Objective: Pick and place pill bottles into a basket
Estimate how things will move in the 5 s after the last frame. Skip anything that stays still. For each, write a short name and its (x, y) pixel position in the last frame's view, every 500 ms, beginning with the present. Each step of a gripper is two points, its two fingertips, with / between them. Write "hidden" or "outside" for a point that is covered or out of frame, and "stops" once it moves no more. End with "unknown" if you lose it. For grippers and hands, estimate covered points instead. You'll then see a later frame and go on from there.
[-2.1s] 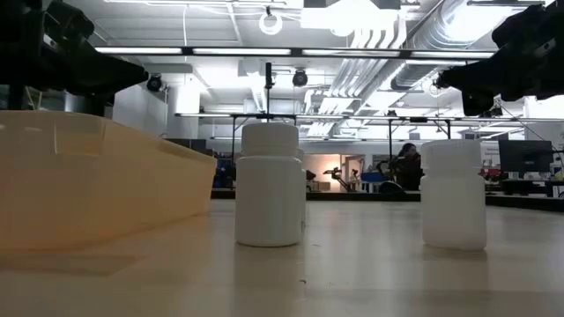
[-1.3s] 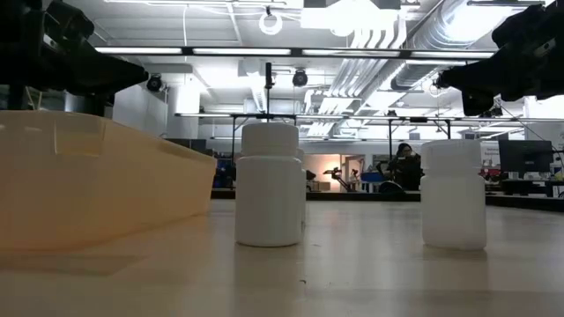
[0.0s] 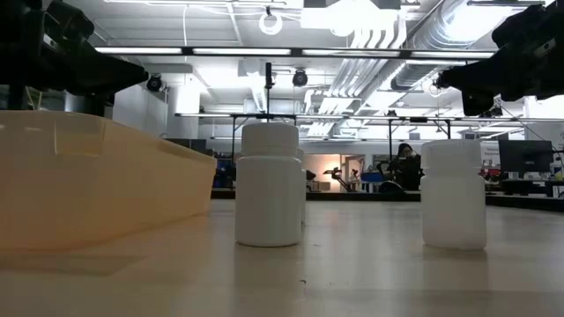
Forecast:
robot's left gripper: (140, 79)/(135, 73) (140, 79)/(135, 73) (140, 79)/(135, 73) (140, 79)/(135, 73) (141, 76)/(136, 70) (142, 65)/(139, 58) (142, 64)/(138, 55) (142, 62)/(139, 53) (140, 62)/(135, 52) (139, 71)/(134, 62) (139, 71)/(134, 63)
robot's right gripper: (442, 77)/(441, 77) (442, 76)/(441, 77) (442, 77)/(441, 77) (442, 73)/(441, 74) (433, 50)/(433, 52) (397, 52)/(398, 59) (346, 62)/(345, 71) (294, 87)/(294, 97) (271, 118)/(271, 129) (279, 155)/(279, 161) (276, 181)/(276, 183)

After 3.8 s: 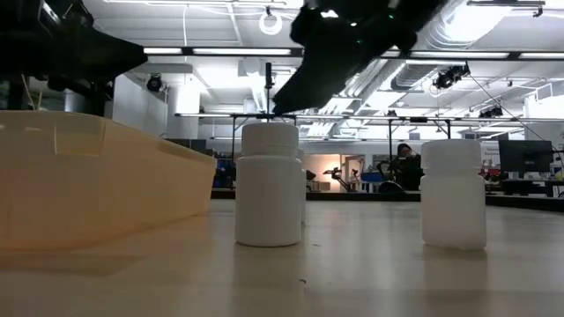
white pill bottle: hidden hidden hidden hidden hidden (212, 94) (196, 109) (189, 117) hidden hidden hidden
robot's left gripper: (141, 61)/(136, 52) (139, 68)/(134, 60) (139, 71)/(134, 63) (139, 74)/(134, 66) (138, 75)/(134, 67) (139, 77)/(135, 69) stops
robot's right gripper: (270, 103)/(270, 113) (278, 142)/(278, 149) (279, 177)/(278, 180) (274, 180)/(274, 182) (248, 148)/(250, 153) (202, 74)/(206, 84) (187, 87)/(192, 95) (176, 99)/(182, 106) (171, 149)/(176, 154) (169, 149)/(177, 155) (160, 113)/(170, 123)

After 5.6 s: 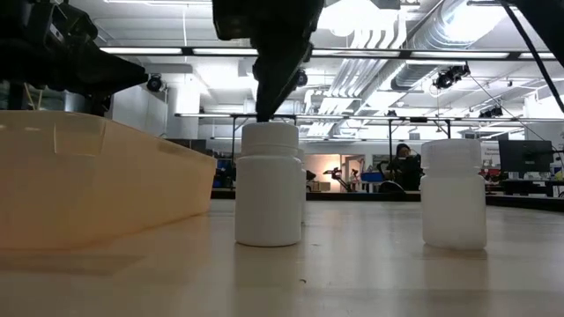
white pill bottle: (286, 188) (288, 187) (290, 187) (287, 182) (182, 90) (174, 131) (175, 157) hidden hidden hidden hidden
white pill bottle: (269, 186) (269, 186) (269, 186) (269, 186) (269, 186) (269, 186) (269, 186) (269, 186) (269, 186) (269, 186) (282, 186)
robot's right gripper: (259, 112)/(258, 123) (281, 143)/(275, 146) (289, 180)/(285, 183) (281, 171)/(279, 173) (178, 71)/(182, 81) (156, 131)/(160, 135) (173, 142)/(176, 145) (166, 133)/(170, 138) (192, 61)/(196, 80) (263, 72)/(248, 95) (261, 120)/(251, 135)

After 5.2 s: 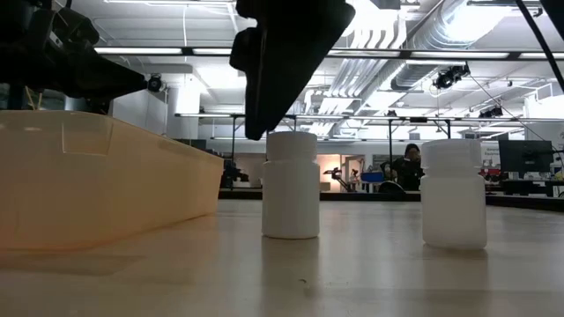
white pill bottle: (291, 186) (303, 186) (310, 182) (279, 151) (175, 83) (142, 107) (154, 133) (162, 144) hidden hidden hidden
robot's right gripper: (259, 125)/(248, 135) (298, 139)/(282, 145) (322, 164)/(302, 168) (292, 135)/(279, 137) (162, 44)/(161, 51) (153, 90)/(150, 94) (153, 118)/(151, 120) (166, 126)/(162, 128) (161, 114)/(159, 116) (258, 61)/(251, 78) (386, 21)/(358, 52)

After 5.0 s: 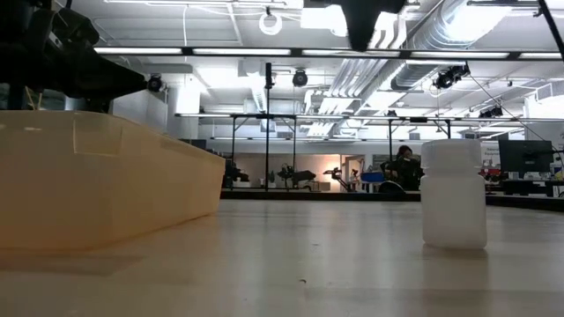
translucent white pill bottle: (453, 195) (462, 195) (472, 195) (475, 195) (404, 161) (259, 107) (150, 96) (136, 106) (145, 121) (156, 132) (163, 137)
robot's right gripper: (386, 21)/(358, 52) (453, 140)/(418, 146) (490, 170)/(447, 176) (502, 166)/(468, 173) (428, 162)/(408, 168) (216, 40)/(211, 49) (148, 51)/(142, 58) (149, 84)/(140, 83) (148, 91)/(136, 88) (175, 110)/(162, 106) (182, 116)/(167, 110)

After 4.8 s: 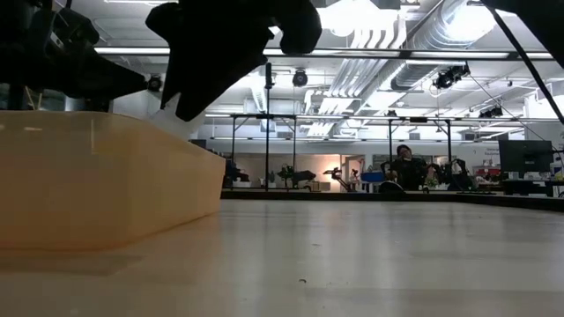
robot's left gripper: (139, 86)/(136, 79) (139, 86)/(136, 79) (139, 86)/(136, 79) (139, 86)/(136, 79) (139, 86)/(136, 79) (139, 86)/(136, 79) (139, 86)/(135, 79) (139, 86)/(135, 78) (139, 86)/(136, 80) (139, 86)/(136, 80) (141, 74)/(136, 66)
robot's right gripper: (179, 113)/(166, 110) (182, 117)/(167, 110) (231, 89)/(222, 96) (127, 28)/(128, 30) outside outside (287, 73)/(287, 73) (300, 47)/(300, 47) (386, 40)/(386, 40) (444, 38)/(444, 38) (440, 55)/(440, 55)

